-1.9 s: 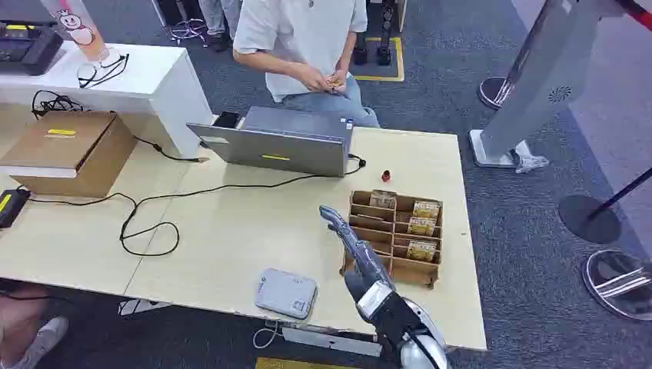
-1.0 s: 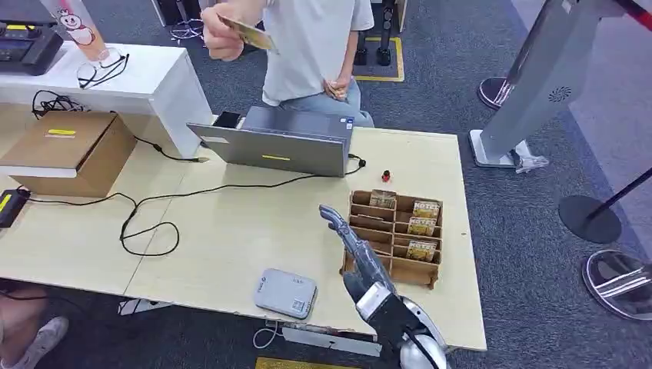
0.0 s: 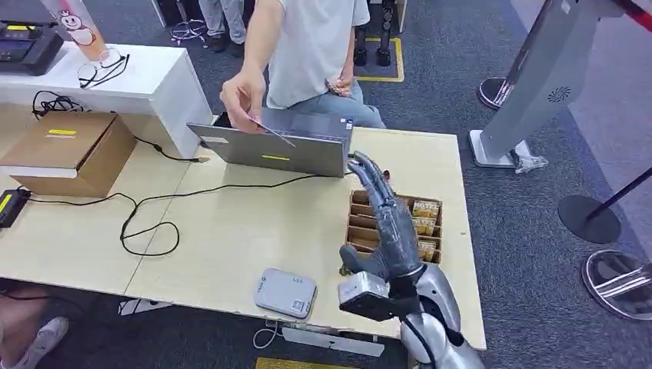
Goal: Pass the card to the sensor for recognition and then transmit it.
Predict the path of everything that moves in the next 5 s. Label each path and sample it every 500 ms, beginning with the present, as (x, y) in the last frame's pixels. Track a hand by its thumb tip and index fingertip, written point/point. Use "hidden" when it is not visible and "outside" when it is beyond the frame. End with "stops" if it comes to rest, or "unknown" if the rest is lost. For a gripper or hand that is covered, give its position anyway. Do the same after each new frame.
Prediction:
yellow printed card: (273, 133) (293, 133) (283, 149) (281, 157) (286, 156) (286, 152) (287, 145) (289, 141) (285, 143) (278, 149) (270, 160)
robot hand: (344, 250)/(349, 164) (310, 195)/(332, 107) (293, 179)/(304, 95) (290, 169)/(290, 92) (292, 166)/(286, 96) (289, 161)/(284, 102) (290, 150)/(287, 116) (292, 144)/(291, 127) (288, 147)/(287, 129) (282, 152)/(281, 133) (275, 163)/(275, 142)
human hand on the left: (256, 116)/(257, 127) (278, 121)/(278, 130) (272, 136)/(262, 141) (274, 145)/(259, 149) (279, 143)/(264, 147) (280, 139)/(267, 144) (281, 135)/(267, 151) (331, 140)/(329, 157) (403, 166)/(419, 168) (400, 193)/(418, 196) (387, 201)/(408, 206)
human hand on the right: (331, 83)/(335, 93) (332, 78)/(336, 88) (336, 78)/(340, 87) (337, 79)/(341, 88) (337, 80)/(341, 89) (337, 79)/(341, 88) (337, 78)/(341, 88) (340, 78)/(344, 87) (344, 78)/(347, 87) outside outside

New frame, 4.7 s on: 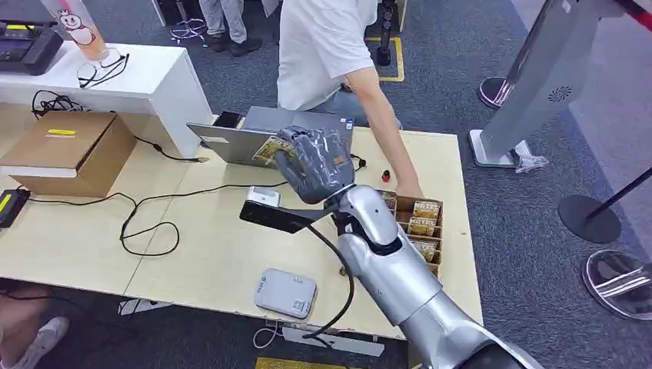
yellow printed card: (275, 151) (267, 166) (262, 180) (262, 193) (260, 208) (258, 227) (261, 243) (264, 254) (265, 267) (268, 275) (274, 277)
robot hand: (279, 154)/(278, 135) (273, 169)/(274, 147) (269, 183)/(272, 160) (270, 195)/(273, 171) (268, 208)/(271, 184) (265, 226)/(266, 202) (268, 242)/(266, 219) (270, 253)/(269, 230) (271, 266)/(269, 243) (273, 275)/(271, 251) (277, 278)/(274, 256)
human hand on the left: (399, 204)/(418, 208) (379, 199)/(401, 205) (363, 197)/(385, 204) (353, 201)/(369, 206) (347, 209)/(359, 207) (347, 223)/(359, 209) (348, 228)/(361, 211) (360, 188)/(372, 181) (392, 88)/(401, 105) (357, 68)/(359, 78) (352, 73)/(352, 82)
human hand on the right: outside outside outside outside (365, 77)/(368, 87) (366, 77)/(369, 86) (367, 77)/(370, 85) (362, 78)/(366, 86) (350, 81)/(356, 90) (335, 82)/(341, 95) (340, 83)/(343, 95)

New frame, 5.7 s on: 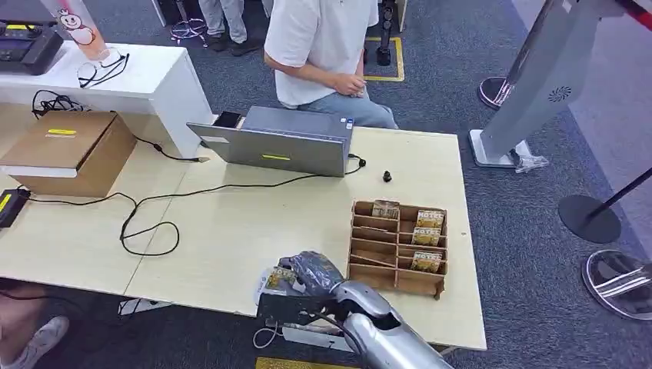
yellow printed card: (282, 278) (282, 278) (287, 278) (292, 277) (297, 276) (300, 276) (302, 276) (299, 276) (293, 272) (284, 255) (283, 224)
robot hand: (284, 282)/(280, 262) (283, 283)/(279, 262) (288, 283)/(283, 262) (293, 282)/(288, 261) (298, 281)/(293, 261) (301, 280)/(296, 260) (302, 280)/(298, 260) (299, 280)/(296, 259) (293, 276)/(290, 255) (286, 257)/(285, 235) (287, 226)/(288, 204)
human hand on the left: (362, 83)/(361, 94) (361, 84)/(359, 95) (357, 88)/(355, 98) (353, 91)/(351, 101) (349, 95)/(346, 104) (351, 94)/(348, 103) (354, 91)/(352, 100) (355, 90)/(353, 99) (353, 92)/(350, 101) (345, 90)/(342, 99) (343, 79)/(338, 89)
human hand on the right: (354, 85)/(351, 94) (354, 85)/(351, 95) (351, 86)/(348, 96) (347, 88)/(344, 98) (343, 89)/(341, 100) (345, 88)/(343, 98) (348, 85)/(346, 96) (348, 84)/(347, 95) (346, 85)/(345, 97) (342, 87)/(340, 99) (338, 88)/(337, 99)

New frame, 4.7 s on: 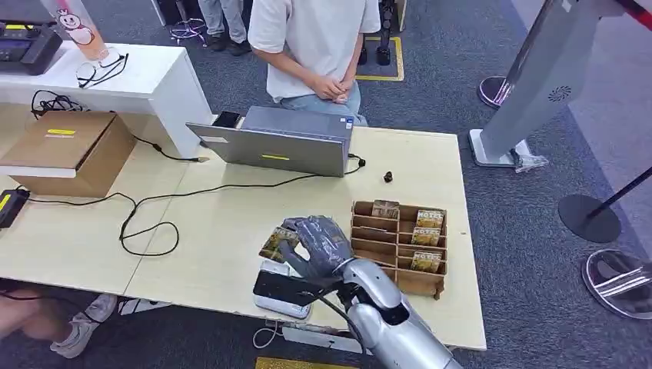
yellow printed card: (280, 245) (284, 211) (292, 192) (295, 183) (297, 174) (297, 169) (296, 166) (294, 164) (304, 68) (401, 6) hidden
robot hand: (283, 246)/(283, 223) (289, 213)/(291, 192) (298, 195)/(302, 175) (299, 187)/(302, 170) (300, 180)/(302, 165) (300, 181)/(301, 156) (299, 187)/(301, 144) (298, 193)/(301, 133) (292, 191)/(317, 124) (302, 192)/(328, 124) (300, 198)/(323, 132)
human hand on the left: (341, 89)/(338, 98) (343, 72)/(338, 83) (291, 73)/(292, 95) (289, 112)/(291, 130) (287, 151)/(290, 166) (286, 165)/(289, 178) (285, 162)/(289, 174) (283, 160)/(288, 170) (304, 63)/(296, 82) (401, 7)/(404, 15) (373, 48)/(376, 57)
human hand on the right: (340, 89)/(337, 100) (336, 88)/(337, 99) (341, 85)/(346, 95) (346, 80)/(352, 90) (351, 76)/(358, 85) (352, 75)/(360, 84) (350, 76)/(358, 85) (348, 77)/(356, 86) (348, 74)/(358, 84) (351, 67)/(361, 76) (356, 55)/(364, 61)

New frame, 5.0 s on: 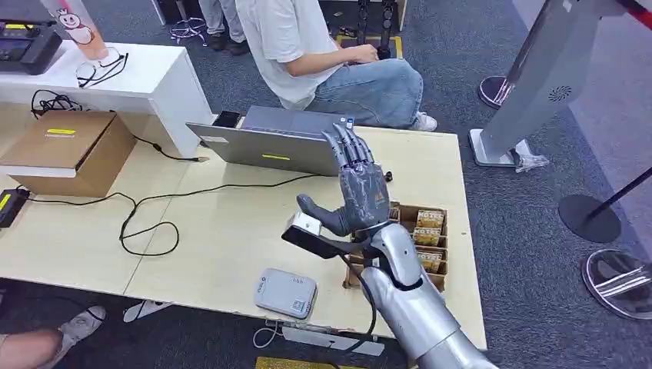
robot hand: (300, 198)/(323, 132) (303, 209)/(322, 138) (308, 225)/(326, 151) (311, 236)/(328, 163) (310, 245)/(327, 175) (329, 257)/(331, 195) (336, 260)/(330, 200) (345, 260)/(334, 200) (352, 259)/(342, 198) (363, 257)/(353, 197) (374, 257)/(368, 197)
human hand on the left: (373, 48)/(376, 57) (372, 50)/(375, 58) (377, 51)/(380, 59) (377, 50)/(380, 59) (370, 46)/(374, 55) (373, 37)/(377, 46) (372, 42)/(376, 51) (375, 39)/(379, 48) (372, 52)/(374, 62) (365, 55)/(367, 65) (354, 69)/(353, 82)
human hand on the right: (356, 55)/(364, 61) outside outside outside outside (358, 52)/(366, 56) outside (359, 56)/(367, 60) (351, 61)/(360, 66) (346, 68)/(353, 74) (342, 74)/(342, 84)

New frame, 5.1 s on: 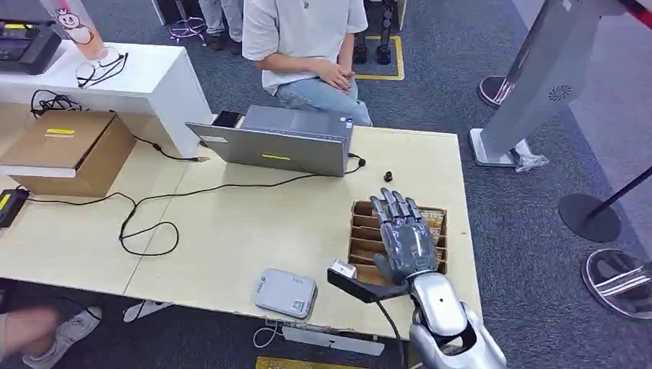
robot hand: (376, 257)/(372, 197) (381, 260)/(379, 201) (373, 255)/(370, 199) (367, 249)/(363, 202) (361, 243)/(357, 204) (365, 238)/(360, 205) (372, 236)/(372, 203) (380, 239)/(380, 208) (383, 242)/(382, 212) (377, 242)/(376, 213) (373, 243)/(371, 213)
human hand on the left: (350, 73)/(348, 87) (357, 72)/(352, 86) (365, 64)/(363, 76) (369, 52)/(370, 62) (373, 39)/(377, 48) (372, 46)/(376, 57) (372, 43)/(375, 53) (365, 54)/(366, 65) (360, 64)/(358, 76) stops
human hand on the right: (341, 75)/(339, 86) (345, 74)/(344, 85) (351, 69)/(354, 78) (353, 65)/(358, 72) (355, 60)/(363, 66) (355, 61)/(363, 65) (353, 65)/(362, 69) (346, 71)/(354, 78) (342, 75)/(348, 84) stops

